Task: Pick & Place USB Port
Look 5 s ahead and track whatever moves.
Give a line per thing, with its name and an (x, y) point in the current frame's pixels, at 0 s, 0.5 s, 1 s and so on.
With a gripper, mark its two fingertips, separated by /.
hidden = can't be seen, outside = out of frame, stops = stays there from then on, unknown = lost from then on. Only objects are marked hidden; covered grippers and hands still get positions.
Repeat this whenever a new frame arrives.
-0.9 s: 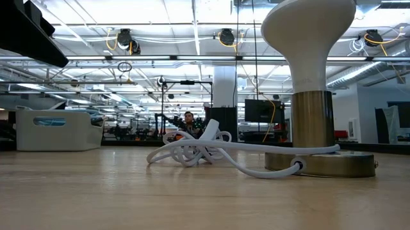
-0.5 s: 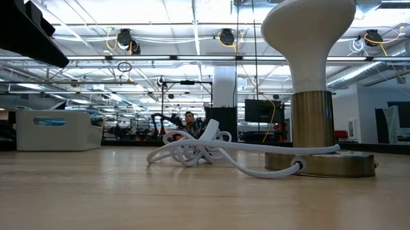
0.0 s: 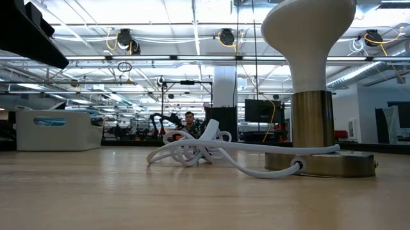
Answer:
robot's left gripper: (65, 62)/(65, 62) (64, 65)/(64, 65) (141, 51)/(141, 51) (130, 113)/(130, 113) (103, 135)/(103, 135) (113, 131)/(113, 131) (145, 66)/(145, 66) (84, 23)/(84, 23) (74, 24)/(74, 24) (80, 74)/(80, 74) (82, 76)/(82, 75)
robot's right gripper: outside outside outside outside outside outside outside outside outside (379, 21)/(379, 21) (374, 59)/(374, 59)

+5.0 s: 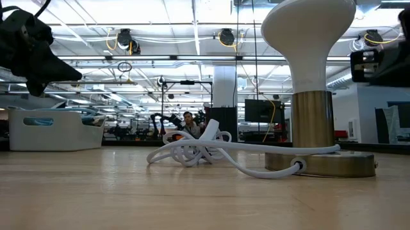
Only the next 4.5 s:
robot's right gripper: (371, 64)/(371, 64) (352, 76)/(352, 76) (327, 84)/(327, 84) (313, 89)/(313, 89) stops

